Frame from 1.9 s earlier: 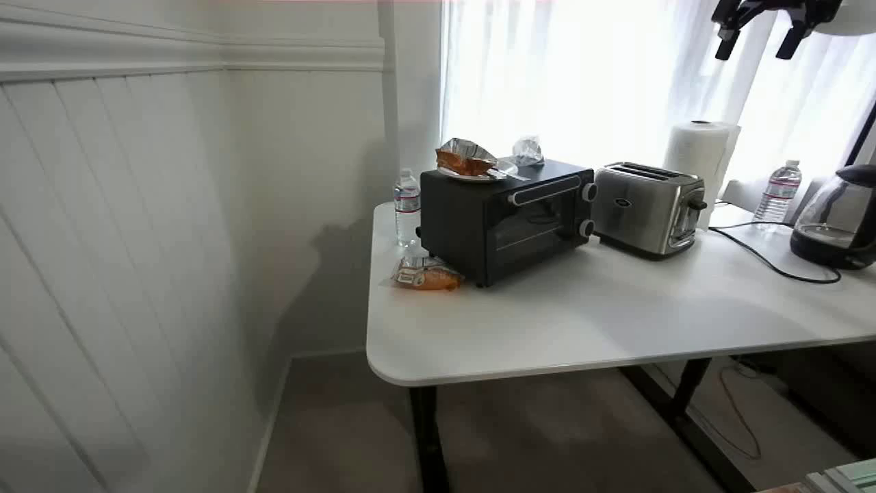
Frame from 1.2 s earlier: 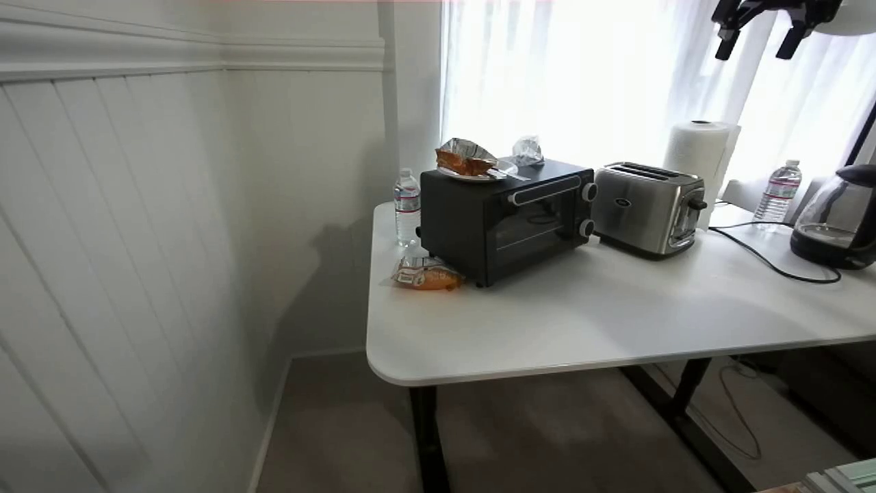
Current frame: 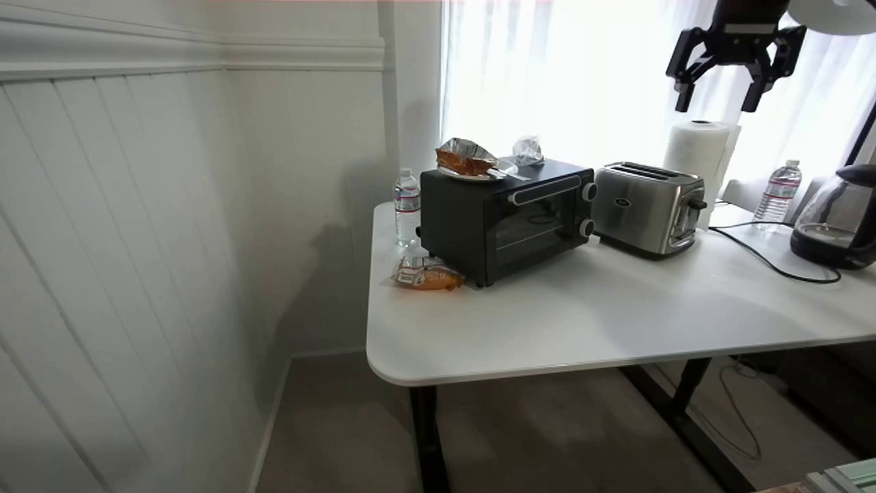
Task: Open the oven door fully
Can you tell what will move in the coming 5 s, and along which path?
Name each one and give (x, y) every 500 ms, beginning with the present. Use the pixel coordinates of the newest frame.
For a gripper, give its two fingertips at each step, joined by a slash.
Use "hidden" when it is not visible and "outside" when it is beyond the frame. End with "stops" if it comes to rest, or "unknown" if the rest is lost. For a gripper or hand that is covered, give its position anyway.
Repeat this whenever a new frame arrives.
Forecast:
gripper: (746, 111)/(684, 111) (690, 140)/(635, 131) (652, 169)/(604, 156) (637, 185)/(591, 170) (623, 186)/(579, 169) (625, 187)/(583, 170) (618, 188)/(578, 170) (610, 194)/(571, 175) (609, 198)/(571, 178) (623, 203)/(582, 187) (639, 213)/(596, 199)

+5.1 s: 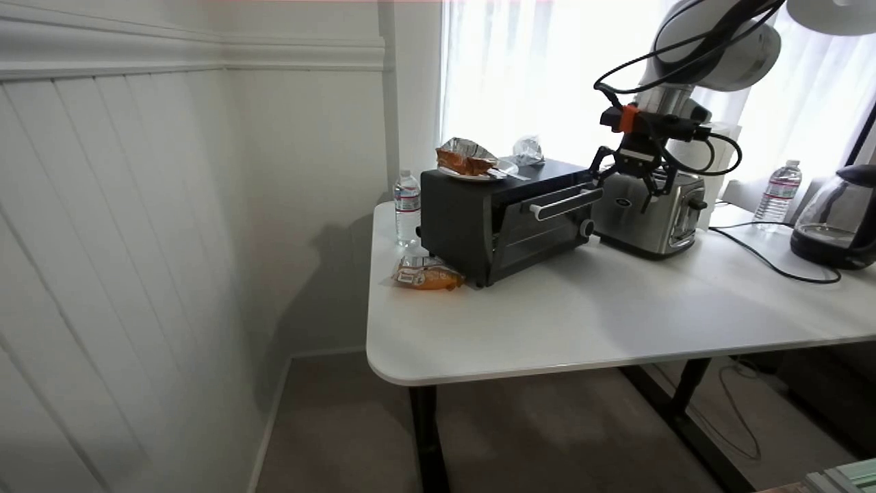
toaster oven glass door: (543, 227) (536, 223) (535, 223) (535, 223) (535, 223) (535, 223) (538, 224) (542, 226) (552, 242) (562, 258) (565, 267)
gripper: (641, 213)/(598, 200) (656, 219)/(611, 207) (644, 205)/(601, 191) (623, 192)/(582, 174) (600, 196)/(564, 174) (595, 204)/(560, 182) (603, 210)/(566, 189) (621, 217)/(581, 197) (643, 233)/(600, 212) (671, 255)/(626, 231) (691, 268)/(644, 243)

